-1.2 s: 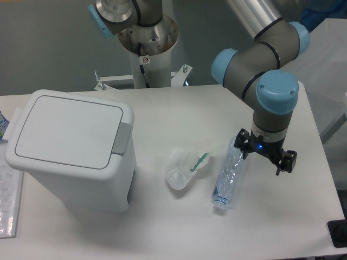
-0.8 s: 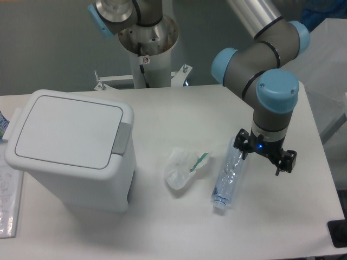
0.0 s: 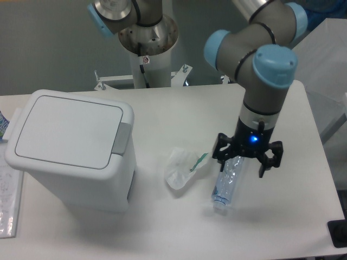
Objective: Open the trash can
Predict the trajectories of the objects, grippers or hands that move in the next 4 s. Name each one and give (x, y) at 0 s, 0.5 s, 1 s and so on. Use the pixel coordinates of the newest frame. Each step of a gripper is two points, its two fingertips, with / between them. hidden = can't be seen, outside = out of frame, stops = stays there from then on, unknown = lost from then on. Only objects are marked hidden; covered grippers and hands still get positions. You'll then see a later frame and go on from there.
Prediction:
white trash can lid: (69, 132) (69, 132) (69, 132) (69, 132) (69, 132) (69, 132) (52, 121) (22, 103) (22, 103)
gripper: (262, 173)/(226, 168) (225, 171)/(186, 169) (186, 159)/(144, 155) (164, 152)/(124, 147) (165, 148)/(125, 143) (167, 148)/(128, 143) (167, 148)/(128, 144) (171, 147)/(131, 143) (218, 152)/(179, 148)

